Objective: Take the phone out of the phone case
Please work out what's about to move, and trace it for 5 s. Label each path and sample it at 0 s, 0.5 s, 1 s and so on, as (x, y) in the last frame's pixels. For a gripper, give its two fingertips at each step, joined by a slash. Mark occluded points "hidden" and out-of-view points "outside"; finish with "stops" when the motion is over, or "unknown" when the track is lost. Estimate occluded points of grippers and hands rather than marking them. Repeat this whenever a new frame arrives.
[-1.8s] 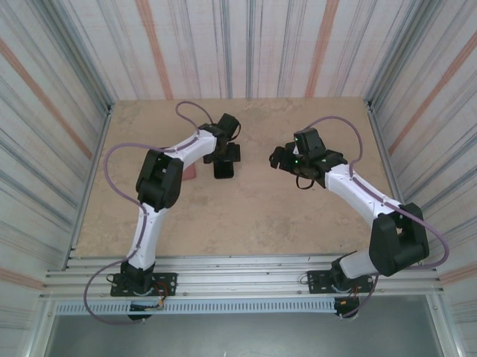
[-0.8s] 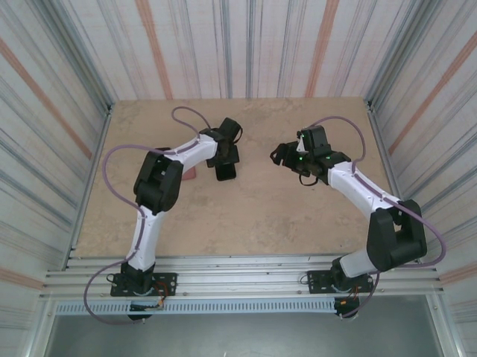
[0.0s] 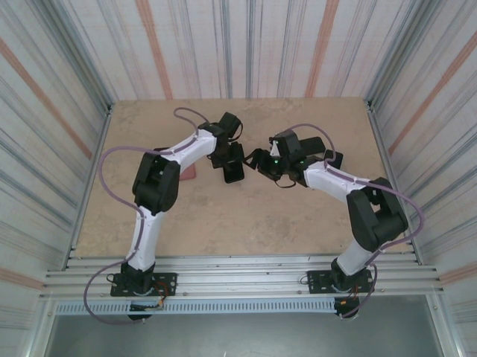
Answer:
black phone with purple edge: (232, 165) (236, 155) (236, 152) (249, 140) (248, 125) (246, 118) (247, 114) (249, 110) (251, 105) (253, 102) (253, 102)
black phone case with camera cutout: (232, 165) (236, 155) (236, 152) (249, 140) (248, 125) (246, 118) (247, 114) (249, 110) (251, 106) stops
robot's left gripper: (223, 165)/(240, 160) (227, 153)/(244, 146) (228, 152)/(247, 143) (228, 135)/(245, 123) (235, 115)/(241, 105) (240, 110)/(242, 103) (240, 103)/(241, 101) (240, 100)/(241, 98) stops
robot's right gripper: (245, 161)/(259, 169) (241, 163)/(247, 167) (240, 157)/(241, 158) (251, 147)/(251, 148) (249, 132)/(250, 133) (247, 127)/(247, 129) (245, 123)/(245, 125) (246, 124)/(247, 131) (252, 121)/(253, 125) (253, 118)/(254, 120) (252, 120)/(253, 121)

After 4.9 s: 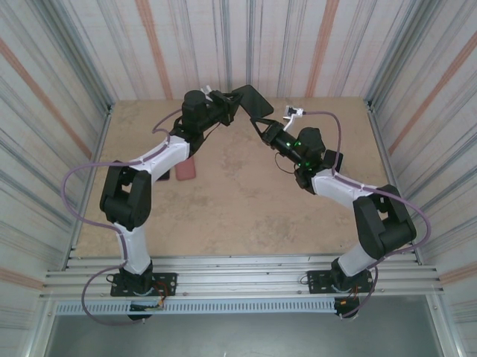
black phone with purple edge: (253, 102) (253, 102) (259, 101) (251, 99) (243, 103) (241, 102) (241, 102) (241, 101) (241, 100) (243, 98) (245, 98)
black phone case with camera cutout: (253, 103) (253, 103) (259, 102) (251, 99) (243, 103) (241, 102) (241, 102) (241, 101) (241, 100) (243, 98) (245, 98)
robot's left gripper: (242, 96)/(242, 94) (243, 96)/(243, 93) (248, 93)/(248, 91) (243, 86)/(243, 84) (237, 87)/(237, 87) (236, 84)/(236, 84) (237, 85)/(237, 84) (237, 84)/(236, 84) (236, 83)/(236, 82) (239, 82)/(239, 82) (241, 83)/(241, 83)
robot's right gripper: (252, 119)/(253, 120) (253, 121)/(254, 122) (255, 126)/(255, 126) (257, 130)/(262, 133) (257, 136)/(260, 131) (250, 137)/(251, 134) (246, 135)/(246, 133) (246, 134)/(246, 133) (246, 133)/(247, 131) (250, 128)/(251, 127) (248, 120)/(249, 117)

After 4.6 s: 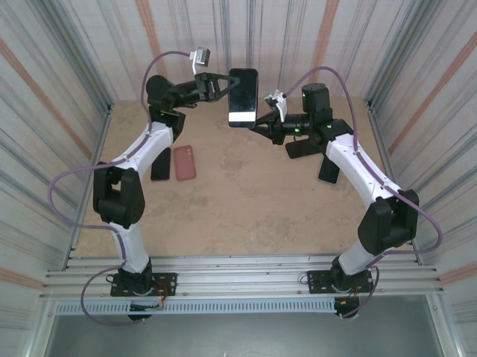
black phone with purple edge: (243, 98) (246, 98) (250, 98) (253, 99) (252, 102) (255, 101) (257, 99) (255, 99) (253, 102) (250, 106) (245, 108)
black phone case with camera cutout: (243, 98) (246, 98) (250, 99) (253, 99) (252, 103) (255, 102) (257, 100) (255, 101) (253, 105) (251, 111) (248, 115)
robot's left gripper: (239, 81)/(239, 81) (241, 83)/(241, 82) (244, 78)/(244, 77) (244, 86)/(244, 82) (243, 98)/(244, 82) (239, 117)/(241, 100) (253, 120)/(252, 106) (254, 115)/(253, 102) (249, 108)/(249, 106) (251, 113)/(251, 111) (245, 116)/(245, 114)
robot's right gripper: (250, 127)/(250, 126) (248, 119)/(250, 116) (252, 106)/(254, 107) (257, 106)/(257, 106) (257, 107)/(257, 108) (260, 105)/(260, 106) (260, 105)/(260, 105) (260, 104)/(260, 105) (252, 108)/(252, 108) (256, 116)/(256, 117) (249, 119)/(249, 119)

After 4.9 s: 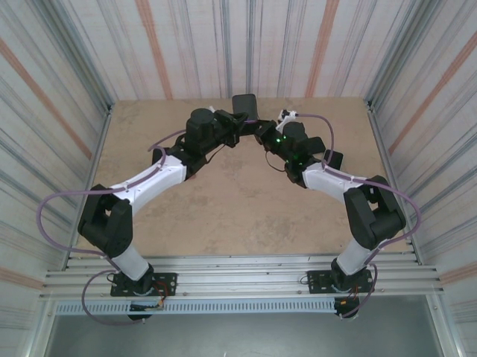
black phone with purple edge: (245, 109) (245, 106) (240, 110) (218, 137) (216, 148) (214, 153) (214, 156) stops
black phone case with camera cutout: (247, 115) (253, 112) (258, 114) (255, 133) (245, 142) (243, 147) (241, 150) (239, 151) (237, 153) (234, 157) (233, 158)
robot's left gripper: (245, 116)/(245, 114) (253, 109)/(253, 107) (237, 113)/(237, 111) (218, 143)/(218, 142) (217, 154)/(217, 152) (216, 158)/(216, 157) (213, 164)/(214, 157) (210, 173)/(213, 162) (205, 176)/(209, 161) (202, 177)/(207, 161) (198, 176)/(204, 161)
robot's right gripper: (251, 121)/(251, 121) (251, 116)/(251, 116) (263, 121)/(264, 121) (258, 138)/(258, 138) (249, 146)/(249, 146) (247, 151)/(247, 151) (245, 154)/(246, 155) (243, 154)/(243, 154) (241, 159)/(241, 159) (236, 161)/(238, 162) (233, 164)/(236, 167)

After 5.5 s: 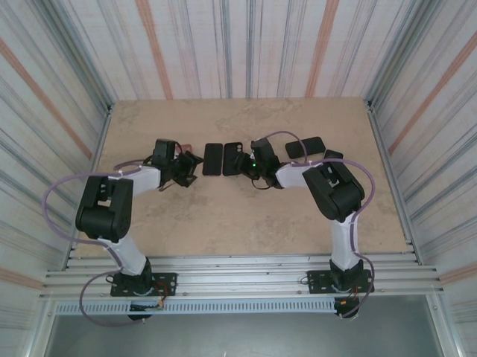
robot's left gripper: (196, 176)/(203, 160) (197, 158)/(208, 140) (210, 157)/(223, 140) stops
robot's right gripper: (230, 161)/(240, 167) (259, 144)/(275, 152) (295, 136)/(313, 151) (300, 139)/(316, 155) (300, 140)/(315, 157) (300, 137)/(314, 153) (299, 140)/(313, 155) stops

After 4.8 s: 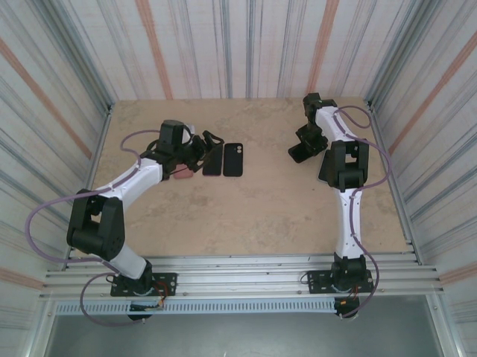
black phone in dark case: (307, 149) (303, 150) (292, 150) (273, 153) (259, 151) (254, 151) (255, 149) (258, 141) (262, 131) (265, 122) (266, 119)
robot's left gripper: (209, 159)/(222, 142) (211, 156)/(224, 139) (213, 146)/(227, 132) (224, 139)/(237, 130) (243, 134)/(254, 130) (251, 137)/(255, 136) (253, 137)/(254, 136) (244, 127)/(245, 126) (251, 114)/(252, 113) (254, 114)/(255, 112) (254, 111)/(254, 109)
robot's right gripper: (303, 143)/(314, 155) (299, 143)/(311, 155) (286, 143)/(302, 152) (264, 150)/(281, 153) (251, 149)/(267, 149) (246, 150)/(262, 149) (246, 148)/(261, 147) (252, 147)/(269, 148) (266, 145)/(272, 149) (270, 144)/(272, 148) (273, 140)/(274, 143)

